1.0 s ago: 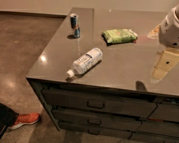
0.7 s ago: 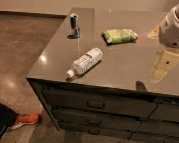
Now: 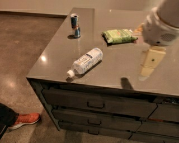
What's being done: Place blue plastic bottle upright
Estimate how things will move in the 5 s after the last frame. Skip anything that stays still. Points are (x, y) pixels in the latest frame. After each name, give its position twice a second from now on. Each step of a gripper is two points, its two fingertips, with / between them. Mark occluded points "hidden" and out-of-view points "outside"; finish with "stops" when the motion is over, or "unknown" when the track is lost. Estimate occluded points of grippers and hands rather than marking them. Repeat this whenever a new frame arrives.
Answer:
robot gripper with yellow fingers: (142, 79)/(133, 35) (126, 78)/(112, 37) (116, 79)/(100, 41) (111, 80)/(93, 44) (109, 80)/(90, 44) (107, 80)/(88, 45) (104, 80)/(83, 48) (99, 80)/(76, 51) (96, 80)/(73, 54) (92, 77)/(74, 55) (88, 72)/(78, 58)

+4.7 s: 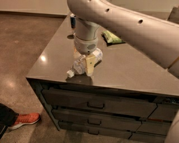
clear plastic bottle with blue label: (86, 62) (87, 61) (89, 56) (90, 49) (90, 39) (93, 37) (98, 38) (98, 41) (98, 43) (97, 44) (96, 45)
robot gripper with yellow fingers: (89, 75)/(76, 58) (87, 71)/(79, 58) (87, 64)/(81, 52) (88, 54)/(84, 43) (87, 44)/(85, 34) (89, 39)/(88, 31) (93, 39)/(93, 32) (94, 41)/(95, 34) (94, 42)/(96, 36) (94, 45)/(96, 38) (92, 46)/(96, 37)

